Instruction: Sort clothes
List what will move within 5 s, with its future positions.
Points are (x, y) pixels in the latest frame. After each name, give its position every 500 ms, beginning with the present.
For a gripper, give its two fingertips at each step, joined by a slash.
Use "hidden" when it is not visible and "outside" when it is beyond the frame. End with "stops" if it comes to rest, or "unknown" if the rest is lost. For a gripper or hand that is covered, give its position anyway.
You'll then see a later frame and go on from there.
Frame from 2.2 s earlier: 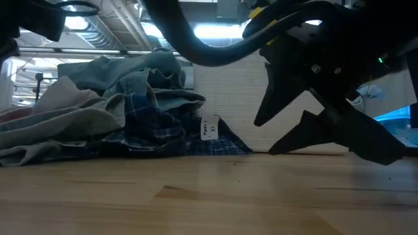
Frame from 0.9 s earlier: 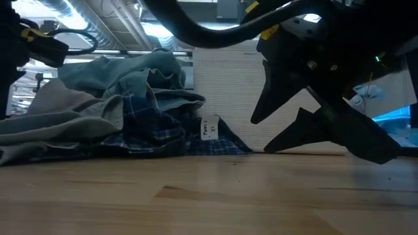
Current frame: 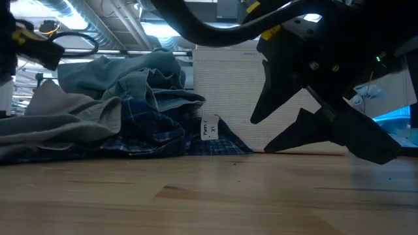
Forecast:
pale pink underwear: (47, 105) (42, 55) (85, 41) (113, 36) (120, 44) (125, 49) (148, 52) (140, 79) (108, 124) (108, 131) (108, 131)
robot's left gripper: outside outside outside outside outside outside outside outside (104, 54)/(103, 54) (88, 85)/(87, 84) (88, 86)/(87, 85)
robot's right gripper: (269, 151)/(253, 122) (277, 78)/(258, 55) (296, 3)/outside outside (195, 10)/outside (209, 62)/(175, 48) (268, 87)/(216, 70) (336, 125)/(271, 113) (282, 69)/(254, 53) (227, 83)/(208, 64) (202, 167)/(182, 142)

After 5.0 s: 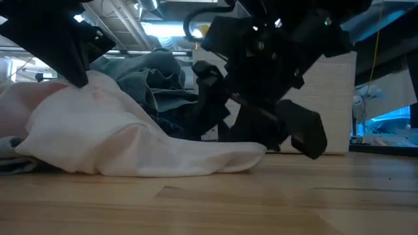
pale pink underwear: (108, 131) (104, 125) (169, 101) (228, 84) (253, 118) (256, 140) (255, 138) (248, 142) (248, 143) (255, 149) (256, 148)
robot's left gripper: (88, 86)/(87, 85) (96, 76)/(96, 75) (157, 27)/(156, 26) (213, 14)/(213, 13) (223, 90)/(222, 86) (178, 42)/(166, 19) (196, 17)/outside (174, 119)/(165, 118) (183, 84)/(171, 71) (147, 158)/(132, 161) (148, 157)/(138, 160)
robot's right gripper: (202, 167)/(182, 142) (200, 142)/(200, 141) (270, 70)/(270, 69) (327, 52)/(324, 50) (341, 56)/(338, 55) (339, 68)/(333, 64) (332, 74)/(313, 62) (282, 50)/(261, 38) (228, 33)/(203, 23) (280, 163)/(249, 139) (335, 106)/(304, 94)

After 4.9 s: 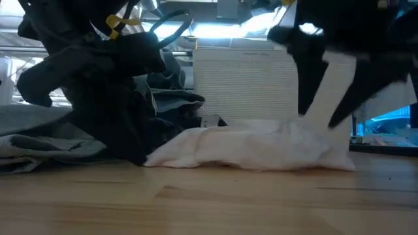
pale pink underwear: (256, 148) (256, 149) (260, 149) (296, 147) (307, 152) (302, 161) (293, 163) (283, 164) (227, 148) (198, 146) (199, 152)
robot's left gripper: (150, 160)/(141, 164) (169, 135)/(160, 133) (169, 164)/(165, 171) (161, 171)/(157, 178) (179, 126)/(174, 126) (189, 134)/(189, 133) (181, 170)/(177, 171) (169, 168)/(168, 168) (140, 40)/(140, 39) (90, 51)/(89, 50) (87, 57)/(85, 56)
robot's right gripper: (335, 125)/(303, 113) (234, 77)/(222, 61) (287, 152)/(264, 138) outside (376, 63)/(324, 52) (336, 121)/(305, 102) (346, 151)/(315, 128) (354, 152)/(321, 131) (311, 79)/(292, 63) (264, 118)/(241, 108) (278, 155)/(255, 150)

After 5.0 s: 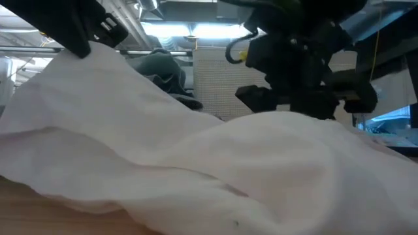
pale pink underwear: (199, 152) (194, 149) (211, 136) (254, 99) (283, 71) (288, 86) (282, 127) (304, 161) (308, 172) stops
robot's left gripper: (87, 57)/(85, 56) (85, 60)/(84, 59) (106, 65)/(105, 65) outside outside outside (170, 89)/(169, 88) (162, 120)/(160, 119) (192, 97)/(187, 88) (196, 153)/(193, 152) (192, 154)/(187, 155)
robot's right gripper: (278, 155)/(255, 150) (286, 182)/(275, 178) (328, 128)/(327, 128) (357, 38)/(355, 38) outside outside outside outside/(417, 141) (403, 100)/(374, 90) (388, 107)/(356, 93) (383, 81)/(348, 66)

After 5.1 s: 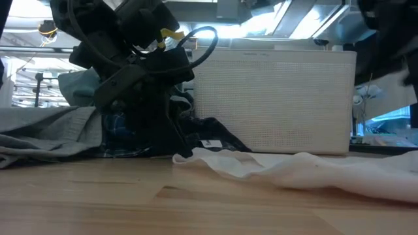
pale pink underwear: (308, 173) (308, 173) (308, 173) (312, 172) (327, 153) (313, 125) (300, 130) (286, 135) (276, 139) (278, 144) (280, 148)
robot's left gripper: (189, 156)/(184, 157) (191, 155)/(187, 155) (191, 155)/(187, 155) (194, 152)/(191, 152) (200, 158)/(198, 158) (198, 158)/(196, 158) (196, 133)/(194, 129) (184, 130)/(179, 126) (180, 97)/(176, 90) (175, 115)/(170, 109) (158, 142)/(143, 149)
robot's right gripper: (417, 85)/(370, 72) outside outside outside (372, 88)/(369, 86) (269, 72)/(268, 71) (240, 67)/(239, 66) (242, 75)/(238, 71) (220, 78)/(210, 63) (270, 82)/(250, 70) (315, 107)/(292, 89)

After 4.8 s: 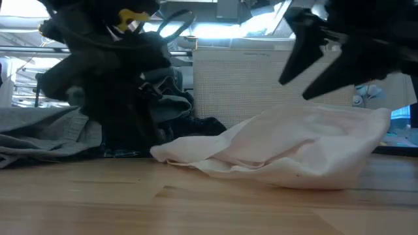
pale pink underwear: (280, 148) (280, 148) (276, 148) (271, 144) (264, 144) (260, 147) (250, 152) (238, 159) (244, 161) (244, 161) (254, 161)
robot's left gripper: (156, 148)/(144, 151) (160, 143)/(140, 156) (171, 146)/(168, 148) (212, 104)/(212, 105) (212, 113)/(212, 114) (192, 108)/(186, 119) (157, 95)/(147, 99) (150, 99)/(138, 100) (155, 109)/(145, 111) (156, 111)/(146, 115) (157, 112)/(147, 115)
robot's right gripper: (307, 100)/(282, 84) (314, 110)/(297, 91) (306, 107)/(293, 88) (304, 104)/(291, 86) (305, 105)/(292, 87) (316, 113)/(292, 96) (288, 122)/(261, 107) (229, 170)/(210, 143) (304, 89)/(273, 68) (315, 173)/(286, 140) (268, 179)/(244, 149)

